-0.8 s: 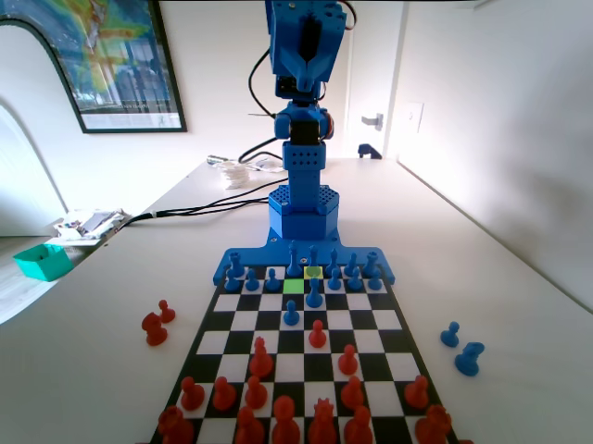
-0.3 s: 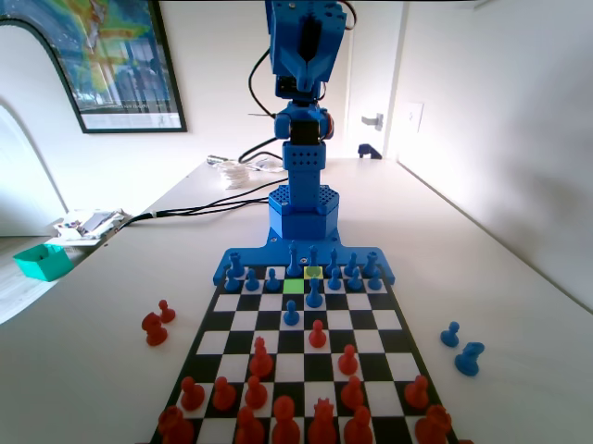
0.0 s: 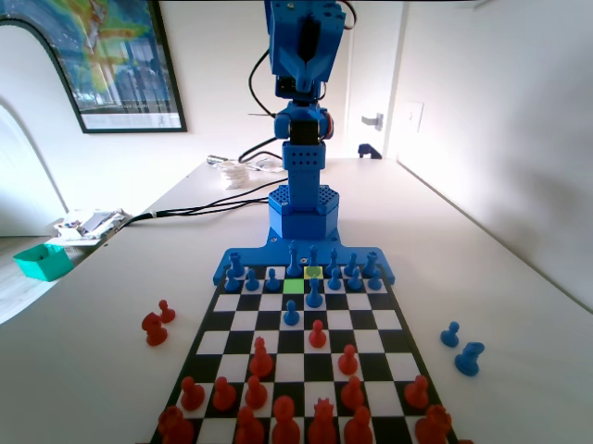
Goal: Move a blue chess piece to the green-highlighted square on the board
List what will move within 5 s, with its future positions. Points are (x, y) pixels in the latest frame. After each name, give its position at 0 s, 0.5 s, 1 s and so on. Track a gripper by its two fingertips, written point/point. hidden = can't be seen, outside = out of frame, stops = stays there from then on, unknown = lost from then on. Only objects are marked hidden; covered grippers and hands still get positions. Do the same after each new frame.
blue chess piece: (313, 265) (313, 265) (313, 265) (313, 265) (313, 265) (313, 265) (313, 265) (313, 265) (312, 263) (307, 264) (298, 270)
gripper: (296, 114)/(296, 114) (301, 139)/(301, 139) (294, 208)/(294, 208) (302, 242)/(306, 236) (308, 264)/(314, 255) (307, 272)/(314, 263) (310, 277)/(315, 269) (312, 280)/(313, 278) (310, 279)/(311, 277) (305, 279)/(307, 276) (296, 286)/(298, 284)

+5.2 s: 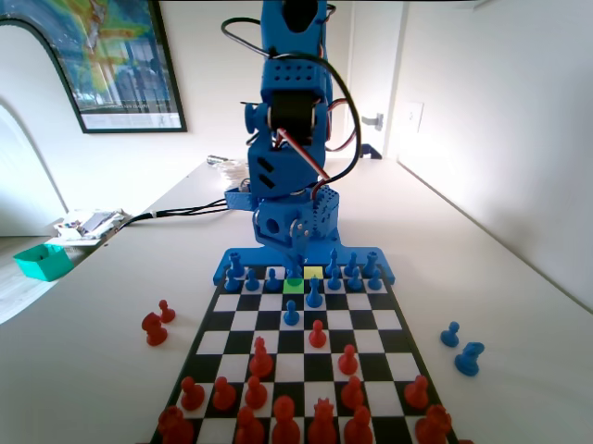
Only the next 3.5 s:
gripper: (291, 289)/(294, 286) (289, 298)/(296, 293) (292, 298)/(305, 285) (300, 272)/(308, 266) (311, 195)/(311, 195) (306, 138)/(306, 138) (301, 121)/(301, 121) (298, 119)/(298, 119)

